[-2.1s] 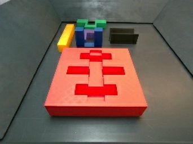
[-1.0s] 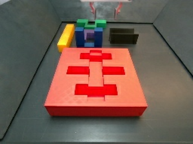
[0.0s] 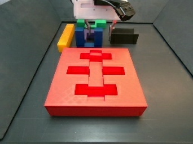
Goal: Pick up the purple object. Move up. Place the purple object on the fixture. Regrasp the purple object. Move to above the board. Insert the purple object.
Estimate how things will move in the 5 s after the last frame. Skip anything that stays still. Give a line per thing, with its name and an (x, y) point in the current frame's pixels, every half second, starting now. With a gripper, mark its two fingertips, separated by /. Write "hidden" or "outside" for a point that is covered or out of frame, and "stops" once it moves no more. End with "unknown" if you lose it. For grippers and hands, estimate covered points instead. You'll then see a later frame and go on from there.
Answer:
purple U-shaped block: (90, 35) (90, 35) (90, 35) (90, 35) (90, 35) (90, 35) (89, 35) (89, 35) (89, 35) (89, 32) (89, 26)
gripper: (109, 34)/(91, 34) (109, 34)/(90, 34) (106, 37)/(88, 36) (109, 38)/(91, 38) (108, 41)/(90, 41) (105, 42)/(88, 41) (101, 43)/(90, 42) (99, 42)/(91, 42) (102, 41)/(94, 41) (100, 40)/(92, 40) (101, 30)/(92, 30)

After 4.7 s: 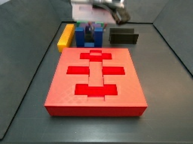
purple U-shaped block: (89, 29) (88, 23) (100, 22) (115, 18) (126, 13) (131, 11) (131, 14) (129, 20) (127, 24) (126, 28) (125, 31)
gripper: (101, 38)/(93, 37) (101, 30)/(92, 30) (113, 26)/(104, 26) (127, 23)/(119, 24) (139, 12)/(130, 14) (146, 8)/(137, 10) (146, 12)/(136, 12) (143, 18)/(134, 18) (140, 24)/(131, 25) (142, 27)/(126, 27) (145, 27)/(126, 27)

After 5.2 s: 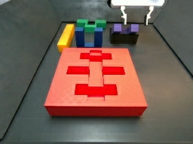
purple U-shaped block: (125, 31) (125, 31) (125, 31) (125, 31) (125, 31) (125, 31) (125, 31) (126, 31) (127, 30) (129, 30) (129, 29)
gripper: (146, 24)/(126, 24) (148, 14)/(126, 19) (159, 7)/(134, 14) (163, 3)/(138, 8) (158, 9)/(136, 11) (154, 16)/(133, 16) (148, 21)/(128, 22) (147, 24)/(127, 24) (147, 28)/(128, 28) (142, 28)/(134, 28) (142, 27)/(133, 27)

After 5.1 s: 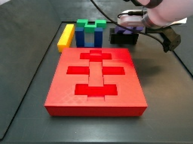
purple U-shaped block: (129, 28) (129, 21) (130, 15) hidden hidden hidden hidden (79, 1) (92, 19) (101, 51) (100, 70)
gripper: (141, 26)/(133, 26) (140, 25)/(132, 25) (143, 9)/(134, 9) outside outside outside outside outside outside (129, 39)/(109, 40) (127, 61)/(108, 63)

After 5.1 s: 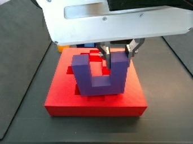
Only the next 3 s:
purple U-shaped block: (100, 74) (100, 74) (100, 73) (99, 73) (96, 74) (96, 80) (96, 84)
gripper: (126, 63)/(108, 65) (125, 63)/(107, 65) (126, 62)/(108, 63) (125, 63)/(107, 64) (119, 64)/(102, 65) (118, 67)/(100, 68) (119, 79)/(103, 79)

